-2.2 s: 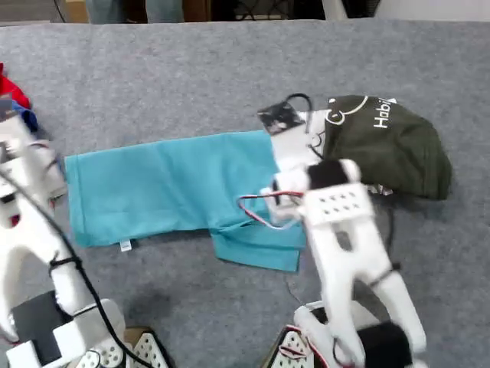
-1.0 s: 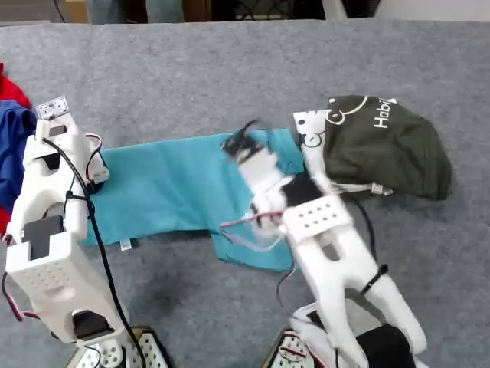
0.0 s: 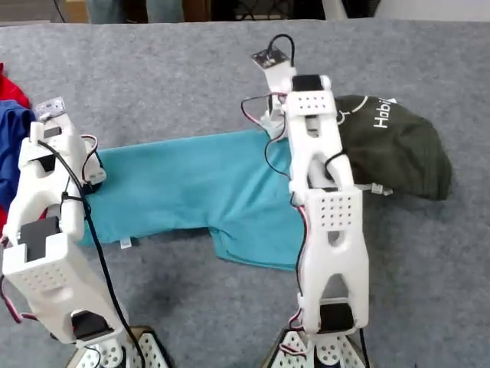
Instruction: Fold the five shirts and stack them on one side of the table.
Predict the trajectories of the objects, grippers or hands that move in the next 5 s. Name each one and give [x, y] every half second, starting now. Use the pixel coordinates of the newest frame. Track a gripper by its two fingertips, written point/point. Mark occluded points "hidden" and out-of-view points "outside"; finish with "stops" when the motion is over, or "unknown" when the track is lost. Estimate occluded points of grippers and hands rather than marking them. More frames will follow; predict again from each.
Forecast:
left gripper: [88, 192]/[95, 189] [80, 193]/[87, 190] [83, 219]/[90, 215] [74, 233]/[82, 230] [68, 231]/[76, 228] stops
right gripper: [278, 144]/[286, 142] [271, 129]/[278, 127] [264, 154]/[271, 151] [267, 230]/[271, 225] [269, 278]/[271, 259] [269, 278]/[269, 258] [268, 267]/[269, 249] [266, 258]/[268, 240] [262, 268]/[265, 245] [263, 265]/[265, 253] [265, 254]/[267, 248]

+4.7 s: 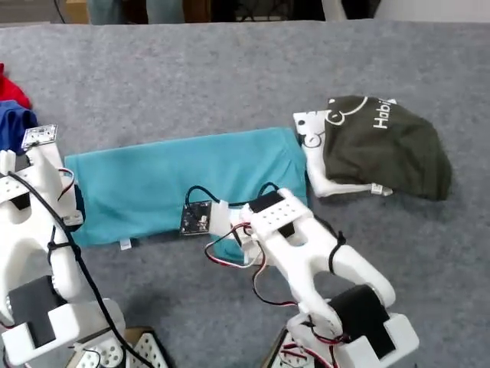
teal shirt: [194, 192] [194, 192] [187, 186] [185, 183] stops
left gripper: [68, 231]/[76, 228] [70, 233]/[77, 230] [69, 232]/[77, 229] [69, 231]/[76, 228] [68, 230]/[76, 227] [68, 230]/[76, 227] [67, 230]/[75, 227] [65, 229]/[73, 226] [62, 224]/[75, 220] [51, 212]/[89, 203] [60, 211]/[86, 206]
right gripper: [264, 261]/[266, 255] [266, 250]/[267, 244] [249, 195]/[251, 189] [241, 171]/[243, 165] [243, 165]/[247, 154] [248, 179]/[253, 169] [244, 176]/[249, 170] [237, 188]/[242, 182] [217, 180]/[223, 174] [230, 159]/[237, 153] [245, 171]/[251, 165]

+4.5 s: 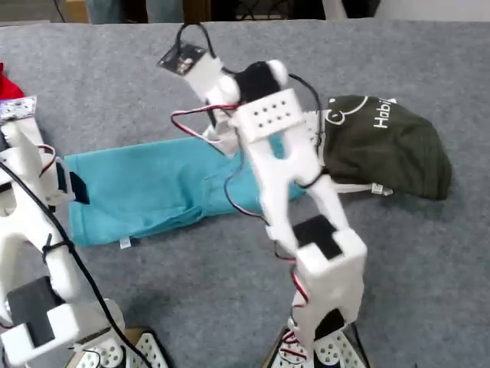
teal shirt: [184, 182] [183, 182] [182, 182] [170, 183] [170, 181] [187, 179] [204, 179] [214, 177] [216, 176] [220, 175] [220, 175]
left gripper: [51, 212]/[89, 203] [60, 211]/[86, 206] [69, 210]/[84, 209] [55, 203]/[63, 201] [75, 186]/[83, 184] [137, 176]/[145, 176] [196, 177]/[204, 178] [229, 169]/[237, 170] [235, 162]/[243, 163] [256, 164]/[264, 165] [254, 163]/[275, 165]
right gripper: [230, 159]/[237, 153] [245, 171]/[251, 165] [259, 182]/[266, 176] [266, 183]/[273, 176] [275, 151]/[283, 144] [306, 150]/[313, 143] [349, 165]/[357, 158] [372, 165]/[380, 158] stops

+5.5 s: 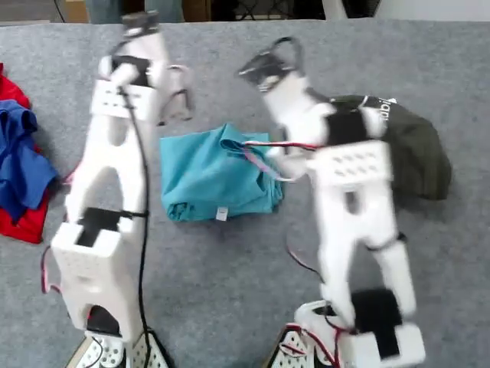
left gripper: [159, 125]/[186, 120] [171, 163]/[179, 162] [171, 163]/[179, 162] [171, 163]/[179, 162] [171, 163]/[179, 163] [148, 157]/[155, 157] [112, 151]/[119, 150] [108, 164]/[116, 163] [133, 182]/[148, 181] [151, 193]/[170, 192] [153, 194]/[174, 192]
right gripper: [286, 176]/[295, 169] [253, 212]/[266, 203] [252, 197]/[263, 190] [260, 200]/[269, 193] [269, 194]/[278, 188] [251, 176]/[259, 170] [226, 169]/[234, 163] [267, 143]/[274, 139] [262, 160]/[271, 155] [263, 181]/[272, 175] [281, 202]/[289, 197]

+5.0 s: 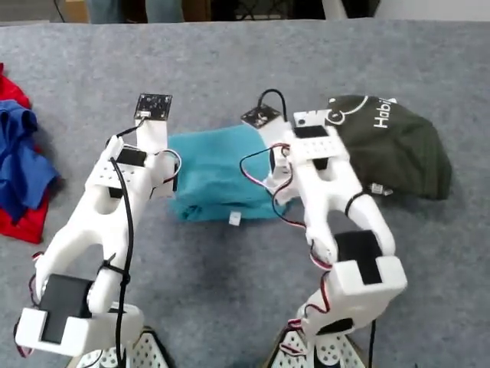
left gripper: [153, 194]/[174, 192] [162, 189]/[181, 188] [168, 221]/[186, 222] [160, 200]/[180, 200] [170, 214]/[189, 215] [174, 216]/[193, 218] [168, 179]/[188, 180] [130, 165]/[145, 164] [112, 167]/[124, 166] [111, 170]/[121, 169] [111, 172]/[126, 170]
right gripper: [281, 202]/[289, 197] [279, 197]/[288, 192] [275, 209]/[283, 204] [275, 207]/[283, 201] [275, 202]/[283, 197] [285, 204]/[293, 199] [289, 194]/[297, 189] [265, 189]/[274, 187] [251, 193]/[270, 190] [249, 193]/[270, 188] [255, 184]/[272, 179]

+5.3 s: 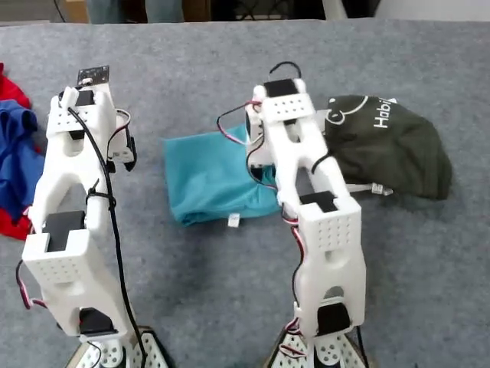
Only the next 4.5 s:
teal shirt: [226, 173] [259, 147] [334, 127] [377, 129] [379, 134] [380, 138] stops
royal blue shirt: [17, 161] [17, 161] [17, 161] [17, 161] [17, 161] [17, 161] [17, 161] [17, 161] [23, 155] [105, 162]
left gripper: [110, 173]/[129, 170] [108, 174]/[128, 172] [104, 176]/[123, 173] [104, 176]/[123, 173] [90, 172]/[109, 169] [54, 181]/[72, 176] [19, 215]/[35, 205] [4, 204]/[14, 193] [13, 176]/[21, 169] [102, 166]/[110, 165]
right gripper: [259, 178]/[274, 173] [287, 145]/[302, 143] [361, 129]/[375, 130] [410, 137]/[423, 140] [412, 138]/[428, 142] [410, 143]/[428, 148] [402, 143]/[418, 147] [374, 115]/[390, 118] [359, 101]/[374, 103] [360, 96]/[375, 99]

